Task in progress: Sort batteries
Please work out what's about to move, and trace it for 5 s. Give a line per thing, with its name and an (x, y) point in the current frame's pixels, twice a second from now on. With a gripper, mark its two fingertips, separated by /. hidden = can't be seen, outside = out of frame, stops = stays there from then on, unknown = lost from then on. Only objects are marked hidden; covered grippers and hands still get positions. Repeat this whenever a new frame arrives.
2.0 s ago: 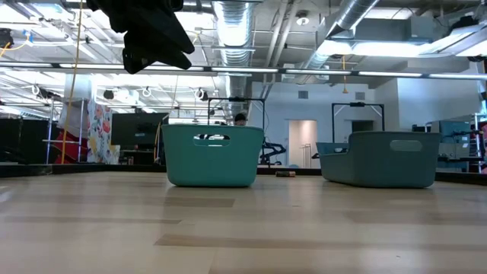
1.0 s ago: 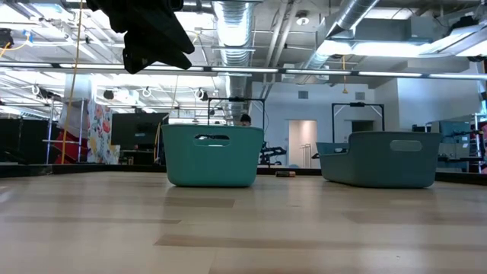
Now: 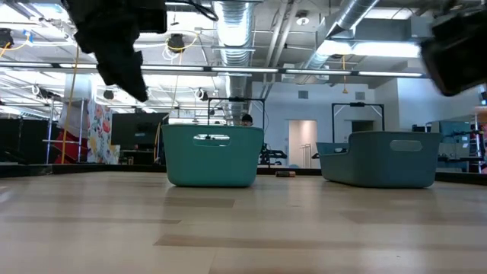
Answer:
black and copper battery: (485, 116) (345, 82) (265, 83) (232, 123) (219, 139) hidden hidden hidden hidden hidden hidden
robot's left gripper: (146, 99)/(144, 90) (128, 110)/(122, 104) (146, 117)/(147, 112) (153, 120)/(159, 115) (153, 117)/(161, 112) (154, 116)/(163, 111) (156, 116)/(163, 111) (183, 109)/(190, 104) (205, 88)/(209, 86) (233, 109)/(234, 109) (252, 146)/(246, 148)
robot's right gripper: outside (341, 90)/(345, 96) (239, 65)/(242, 68) (231, 147)/(233, 148) (230, 151)/(233, 152) (232, 134)/(236, 137) (293, 67)/(294, 73) (372, 63)/(374, 73) (400, 77)/(403, 86) (395, 82)/(400, 91) (401, 88)/(406, 96)

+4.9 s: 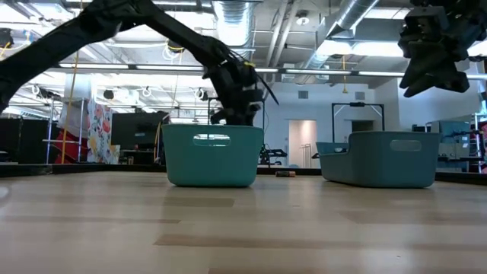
robot's left gripper: (252, 140)/(248, 142) (240, 166)/(233, 167) (242, 170)/(236, 171) (235, 178)/(229, 179) (232, 179)/(231, 179) (248, 141)/(247, 141) (295, 86)/(295, 86) (329, 80)/(330, 80) (358, 139)/(360, 139) (351, 146)/(358, 144) (348, 126)/(356, 123)

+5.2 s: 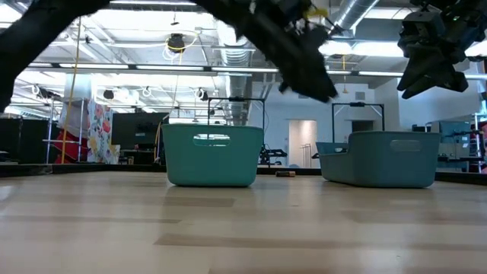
robot's left gripper: (331, 101)/(337, 97) (291, 77)/(295, 70) (209, 77)/(211, 68) (179, 88)/(179, 79) (165, 95)/(166, 85) (159, 90)/(159, 79) (159, 90)/(159, 79) (159, 90)/(159, 79) (160, 88)/(161, 77) stops
robot's right gripper: (398, 90)/(403, 98) (344, 58)/(347, 67) (287, 68)/(293, 77) (280, 125)/(289, 127) (279, 159)/(279, 159) (287, 169)/(287, 168) (285, 169)/(285, 168) (280, 168)/(283, 168) (276, 165)/(277, 166) (285, 169)/(285, 168) (292, 186)/(292, 185)

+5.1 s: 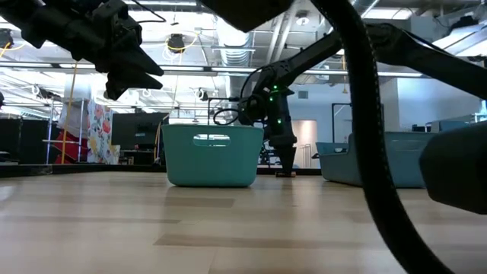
black and copper battery: (285, 174) (287, 172) (275, 113) (218, 101) hidden hidden hidden hidden hidden hidden hidden
robot's left gripper: (162, 86)/(163, 75) (162, 87)/(164, 76) (162, 87)/(164, 75) (162, 87)/(164, 75) (162, 87)/(164, 76) (162, 87)/(164, 76) (162, 87)/(164, 76) (158, 93)/(158, 85) (164, 88)/(167, 80) (186, 72)/(191, 66) (208, 98)/(215, 95)
robot's right gripper: (292, 186)/(292, 186) (293, 171)/(293, 171) (280, 114)/(280, 114) (225, 102)/(225, 102) (223, 167)/(223, 168) (220, 166)/(221, 166) (212, 163)/(213, 165) (222, 155)/(224, 158) (247, 100)/(250, 105) (301, 92)/(304, 99) (317, 94)/(321, 101)

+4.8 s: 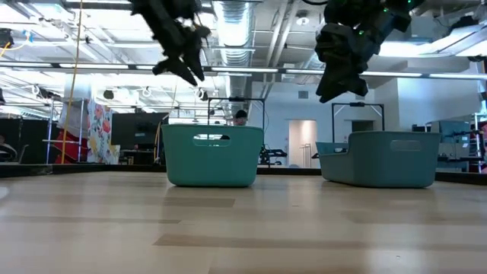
robot's left gripper: (197, 84)/(203, 80) (224, 125)/(233, 123) (243, 156)/(251, 154) (244, 167)/(253, 165) (241, 168)/(250, 167) (246, 173)/(252, 171) (248, 172)/(250, 172) (261, 141)/(261, 141) (286, 114)/(286, 114) (298, 109)/(298, 109) (298, 109)/(298, 109)
robot's right gripper: (316, 94)/(320, 100) (322, 98)/(326, 105) (355, 111)/(356, 115) (373, 110)/(374, 115) (378, 105)/(379, 110) (384, 104)/(385, 110) (382, 104)/(383, 109) (379, 102)/(381, 108) (371, 99)/(373, 105) stops

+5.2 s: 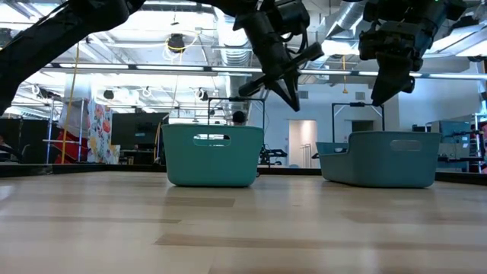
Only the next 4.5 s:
small dark battery: (255, 174) (255, 174) (255, 174) (255, 174) (255, 174) (255, 174) (255, 174) (255, 174) (264, 169) (275, 163)
robot's left gripper: (297, 109)/(297, 109) (280, 119)/(280, 119) (265, 151)/(265, 151) (269, 161)/(269, 161) (270, 161)/(270, 161) (271, 161)/(271, 161) (267, 162)/(267, 162) (257, 164)/(257, 164) (255, 169)/(255, 169) (274, 162)/(274, 162)

